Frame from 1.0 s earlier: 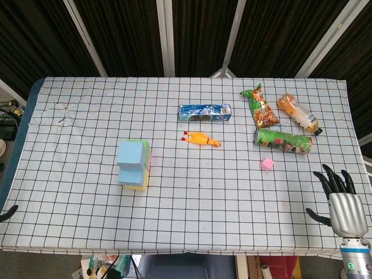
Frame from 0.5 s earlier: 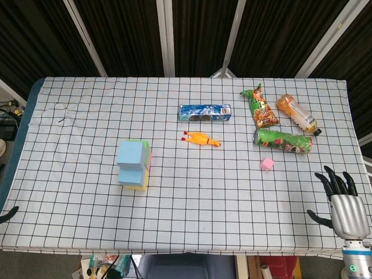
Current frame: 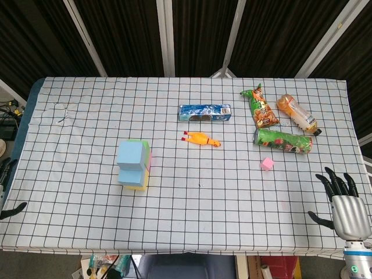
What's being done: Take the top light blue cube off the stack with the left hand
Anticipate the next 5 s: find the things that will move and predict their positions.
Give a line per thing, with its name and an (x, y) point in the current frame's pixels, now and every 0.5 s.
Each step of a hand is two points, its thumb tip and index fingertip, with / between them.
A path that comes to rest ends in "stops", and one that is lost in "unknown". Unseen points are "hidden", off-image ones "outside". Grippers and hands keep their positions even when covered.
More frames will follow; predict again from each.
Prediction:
light blue cube: (131, 156) (131, 156) (131, 156) (131, 156) (131, 156) (127, 152) (80, 152) (83, 160) (146, 158) (147, 147) (110, 140)
light blue cube: (132, 173) (132, 173) (132, 173) (132, 173) (132, 173) (132, 173) (132, 173) (132, 173) (190, 187) (258, 194) (275, 183)
green cube: (137, 153) (137, 153) (137, 153) (137, 153) (137, 153) (137, 153) (137, 153) (137, 153) (177, 150) (210, 154) (213, 159)
large pink cube: (140, 161) (140, 161) (140, 161) (140, 161) (140, 161) (140, 161) (140, 161) (140, 161) hidden hidden (164, 156)
yellow cube: (137, 179) (137, 179) (137, 179) (137, 179) (137, 179) (137, 179) (137, 179) (137, 179) (152, 182) (162, 180) (162, 180)
left robot hand: (26, 203)/(17, 160) (59, 183)/(62, 137) (103, 175)/(115, 131) (128, 176)/(141, 134) (135, 171)/(145, 139) (130, 165)/(140, 138) (84, 166)/(91, 140) (86, 172)/(94, 149) (145, 171)/(157, 148) (146, 160)/(158, 135) (114, 151)/(120, 127)

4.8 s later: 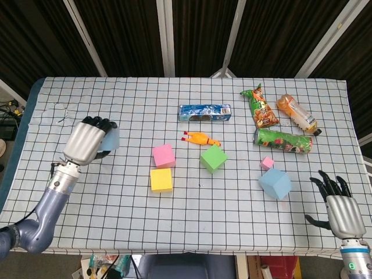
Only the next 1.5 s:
light blue cube: (106, 139) (117, 141) (127, 143) (130, 143)
left robot hand: (110, 151)/(116, 127) (120, 152)/(126, 126) (128, 156)/(136, 121) (75, 181)/(75, 140)

